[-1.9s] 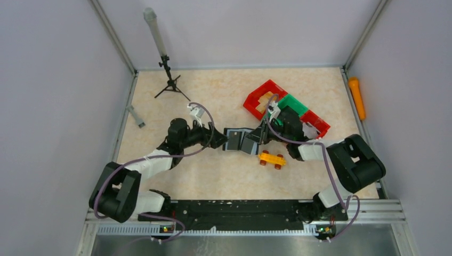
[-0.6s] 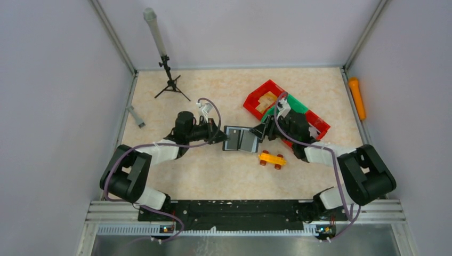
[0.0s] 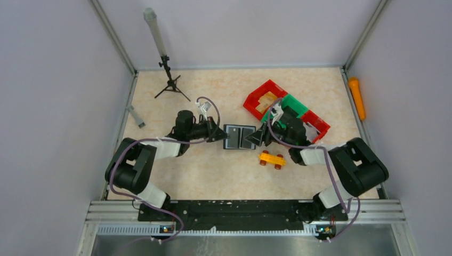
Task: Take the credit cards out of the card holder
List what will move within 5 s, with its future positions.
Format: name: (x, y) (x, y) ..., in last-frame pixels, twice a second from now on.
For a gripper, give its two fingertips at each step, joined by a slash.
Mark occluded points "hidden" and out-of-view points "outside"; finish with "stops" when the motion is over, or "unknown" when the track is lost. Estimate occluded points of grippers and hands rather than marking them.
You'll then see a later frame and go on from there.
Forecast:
black card holder with clear sleeves: (239, 137) (243, 134) (246, 134) (246, 134) (244, 133) (243, 133) (244, 133) (244, 134) (232, 129) (226, 126) (225, 128)
black credit card: (232, 138) (235, 134) (238, 134) (239, 135) (239, 134) (240, 134) (240, 134) (241, 135) (247, 130) (262, 113) hidden
dark grey credit card: (246, 138) (250, 134) (253, 134) (254, 134) (252, 133) (251, 133) (252, 133) (252, 134) (241, 127) (234, 124) (232, 125)
robot's left gripper: (230, 136)/(230, 136) (233, 133)/(233, 133) (235, 133)/(235, 133) (235, 133)/(235, 133) (233, 132)/(233, 132) (232, 132)/(232, 132) (234, 133)/(235, 133) (235, 135)/(235, 135) (224, 129)/(224, 129) stops
robot's right gripper: (245, 137)/(249, 135) (242, 139)/(244, 137) (243, 135)/(244, 134) (245, 134)/(245, 134) (245, 134)/(245, 134) (247, 134)/(247, 134) (247, 134)/(247, 134) (247, 134)/(247, 134) (251, 130)/(251, 130) (264, 114)/(264, 114) (276, 111)/(276, 111)

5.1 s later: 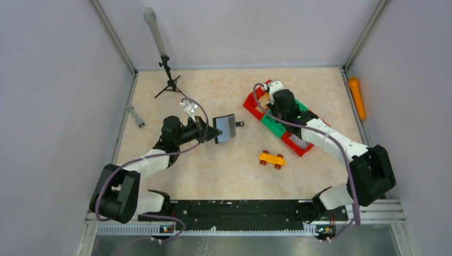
black card holder with clear sleeves: (225, 129) (226, 129) (228, 129) (229, 129) (231, 130) (233, 130) (234, 130) (236, 130) (238, 130) stops
dark grey credit card: (232, 126) (234, 126) (235, 127) (237, 127) (239, 128) (240, 128) (242, 129) (243, 129) (245, 130) stops
robot's left gripper: (222, 131)/(222, 131) (222, 132)/(222, 132) (222, 133)/(222, 133) (222, 133)/(222, 133) (225, 130)/(225, 130) (227, 132)/(227, 132) (233, 141)/(233, 141) (233, 144)/(233, 144) (232, 143)/(232, 143) (229, 134)/(231, 136) (217, 130)/(223, 131)
robot's right gripper: (279, 111)/(279, 111) (287, 112)/(288, 112) (288, 110)/(288, 109) (281, 109)/(285, 105) (256, 119)/(273, 112) (253, 127)/(264, 119) (256, 128)/(262, 118) (254, 137)/(256, 126) (253, 135)/(254, 133) (253, 134)/(253, 134) (253, 127)/(253, 127)

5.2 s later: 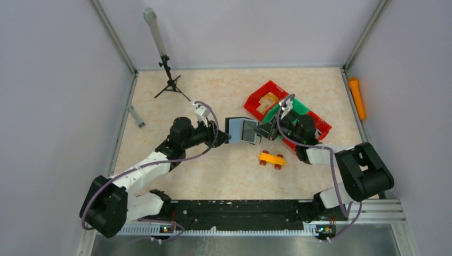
black card holder with clear sleeves: (242, 131) (242, 131) (242, 132) (241, 133) (239, 134) (238, 134) (237, 134) (235, 135) (234, 136) stops
dark grey credit card: (249, 131) (249, 131) (248, 132) (246, 134) (244, 135) (243, 135) stops
robot's left gripper: (226, 134)/(230, 136) (219, 129)/(226, 131) (234, 138)/(235, 139) (241, 140)/(241, 140) (237, 138)/(238, 139) (237, 136)/(239, 137) (235, 137)/(238, 138) (236, 137)/(237, 138) (237, 138)/(237, 138) (234, 138)/(234, 138) (230, 136)/(232, 136)
robot's right gripper: (252, 128)/(253, 128) (253, 128)/(253, 128) (252, 128)/(252, 128) (249, 131)/(249, 131) (247, 132)/(248, 132) (246, 132)/(246, 132) (246, 133)/(246, 133) (245, 132)/(245, 132) (245, 131)/(245, 131) (242, 132)/(242, 132) (241, 134)/(241, 134)

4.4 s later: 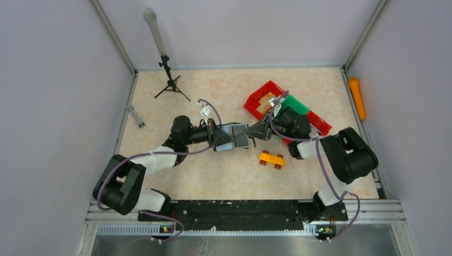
robot's left gripper: (235, 138)/(235, 138) (231, 136)/(233, 137) (208, 131)/(222, 131) (220, 134)/(231, 136) (221, 131)/(231, 134) (224, 134)/(235, 137) (226, 135)/(231, 136) (228, 135)/(228, 135) stops

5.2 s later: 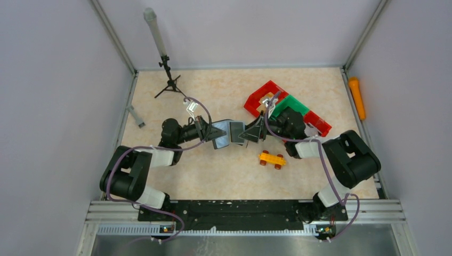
robot's left gripper: (225, 131)/(225, 131) (224, 131)/(224, 131) (224, 129)/(224, 129) (224, 130)/(224, 130) (225, 130)/(225, 130) (225, 130)/(225, 130) (216, 126)/(221, 126) (217, 128)/(223, 130) (229, 135)/(232, 136) stops
robot's right gripper: (238, 135)/(239, 131) (238, 134)/(239, 130) (240, 135)/(244, 130) (241, 132)/(241, 130) (242, 132)/(242, 131) (243, 132)/(243, 131) (243, 130)/(243, 130) (247, 130)/(247, 129) (245, 131)/(245, 131) (240, 134)/(240, 134) (239, 133)/(239, 133)

